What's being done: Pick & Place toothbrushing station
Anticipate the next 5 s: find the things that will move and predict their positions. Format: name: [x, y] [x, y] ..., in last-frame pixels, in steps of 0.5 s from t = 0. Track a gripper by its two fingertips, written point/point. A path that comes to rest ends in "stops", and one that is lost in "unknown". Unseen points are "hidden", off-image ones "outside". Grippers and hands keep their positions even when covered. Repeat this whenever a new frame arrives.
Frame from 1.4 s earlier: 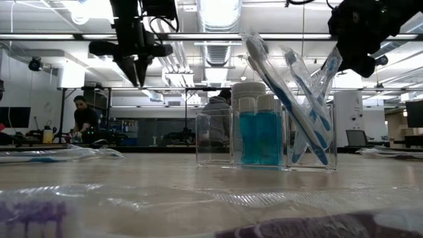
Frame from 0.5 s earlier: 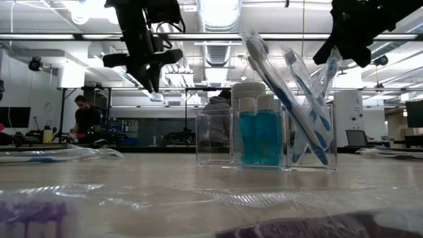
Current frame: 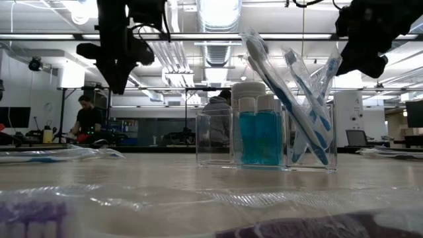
clear organizer with toothbrushes and mouthwash bottles: [266, 138] [266, 138] [266, 138] [266, 138] [266, 138] [266, 138] [266, 138] [266, 138] [266, 138] [264, 138] [254, 138]
robot's left gripper: [114, 91]/[119, 92] [97, 83]/[104, 83] [85, 76]/[91, 76] [98, 74]/[104, 74] [100, 74]/[105, 74] [102, 74]/[108, 74] stops
robot's right gripper: [334, 70]/[334, 74] [336, 68]/[337, 72] [345, 76]/[345, 80] [368, 91]/[364, 96] [357, 96]/[353, 101] [352, 79]/[347, 85] [350, 85]/[345, 91] [347, 92]/[343, 97] [339, 102]/[336, 107] [335, 123]/[331, 128] [321, 120]/[318, 125]

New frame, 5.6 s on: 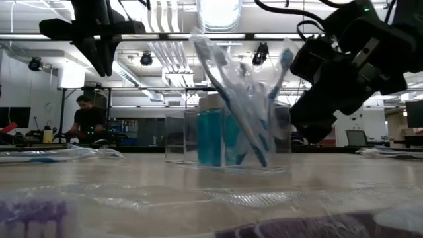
clear organizer with toothbrushes and mouthwash bottles: [229, 138] [213, 138] [199, 138] [196, 138] [204, 138] stops
robot's left gripper: [103, 74]/[109, 74] [104, 74]/[109, 74] [103, 74]/[108, 74] [103, 73]/[107, 73] [104, 73]/[108, 73] [104, 73]/[109, 73] [127, 69]/[131, 68] [124, 76]/[128, 75] [154, 82]/[158, 79] [158, 84]/[161, 81] [160, 82]/[163, 79]
robot's right gripper: [291, 113]/[287, 118] [272, 108]/[268, 114] [227, 95]/[225, 102] [222, 94]/[220, 101] [239, 74]/[236, 81] [267, 49]/[263, 57] outside outside outside [368, 1]/[360, 9] [368, 1]/[360, 9]

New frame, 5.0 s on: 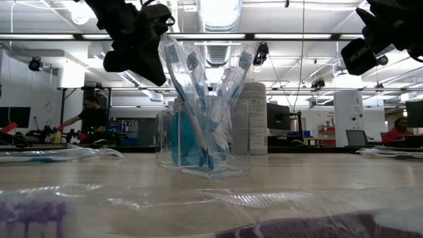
clear organizer with toothbrushes and mouthwash bottles: [204, 138] [204, 138] [204, 138] [204, 138] [204, 138] [203, 138] [202, 138] [200, 125] [195, 125] [183, 136] [172, 138]
robot's left gripper: [160, 82]/[163, 79] [165, 76]/[167, 73] [171, 86]/[174, 82] [163, 110]/[172, 101] [163, 113]/[171, 104] [161, 127]/[170, 118] [161, 128]/[166, 123] [163, 126]/[164, 126] [161, 124]/[161, 123] [154, 120]/[155, 120] [147, 124]/[148, 124]

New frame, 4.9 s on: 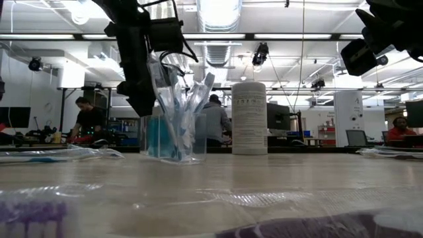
robot's left gripper: [148, 123]/[148, 123] [141, 127]/[142, 127] [141, 126]/[142, 126] [134, 119]/[139, 119] [115, 99]/[123, 98] [86, 92]/[108, 91] [89, 116]/[110, 116] [67, 132]/[89, 133] [66, 154]/[85, 151] [63, 145]/[81, 143] [63, 149]/[82, 147]

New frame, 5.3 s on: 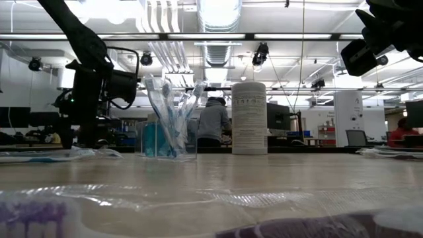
plastic-wrapped toothbrush: [93, 153] [93, 153] [90, 153] [91, 152] [93, 148] [100, 123] [117, 85] [136, 51] [159, 36] [180, 37] [184, 54]
robot's left gripper: [65, 153]/[83, 152] [66, 154]/[80, 153] [69, 155]/[73, 155] [75, 153]/[76, 153] [82, 144]/[82, 144] [91, 118]/[91, 118] [120, 78]/[120, 78] [141, 46]/[141, 46] [167, 29]/[167, 29] [193, 21]/[193, 21] [186, 37]/[187, 37]

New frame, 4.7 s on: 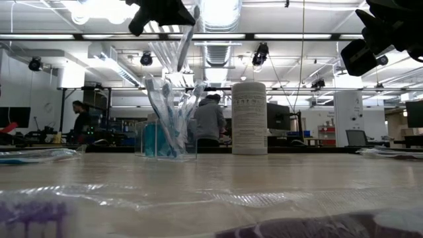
plastic-wrapped toothbrush: [187, 40] [182, 64] [185, 83] [187, 100] [188, 111] [188, 114] stops
robot's left gripper: [193, 23]/[193, 23] [185, 46]/[185, 46] [189, 62]/[189, 62] [192, 77]/[192, 77] [193, 91]/[193, 91] [193, 95]/[193, 95] [193, 84]/[196, 83] [186, 90]/[195, 87] [183, 83]/[194, 78] [177, 44]/[187, 38] [154, 35]/[162, 26]

